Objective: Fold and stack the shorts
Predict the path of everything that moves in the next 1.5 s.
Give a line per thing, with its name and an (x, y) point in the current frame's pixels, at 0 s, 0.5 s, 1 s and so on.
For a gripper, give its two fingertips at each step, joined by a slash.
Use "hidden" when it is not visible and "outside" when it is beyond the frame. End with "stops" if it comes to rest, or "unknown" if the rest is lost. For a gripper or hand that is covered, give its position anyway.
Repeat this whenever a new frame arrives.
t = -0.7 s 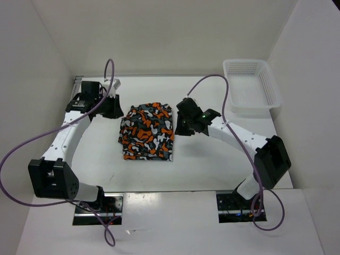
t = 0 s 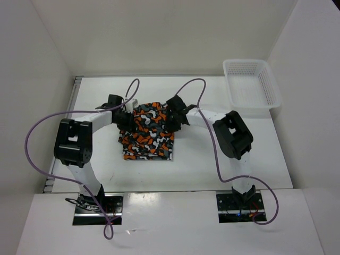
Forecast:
robot's left gripper: (133, 130)/(135, 131) (124, 100)/(137, 105) (117, 107)/(131, 112) (113, 113)/(128, 117)
robot's right gripper: (164, 130)/(167, 131) (174, 99)/(191, 103) (210, 107)/(227, 114) (221, 110)/(237, 120)

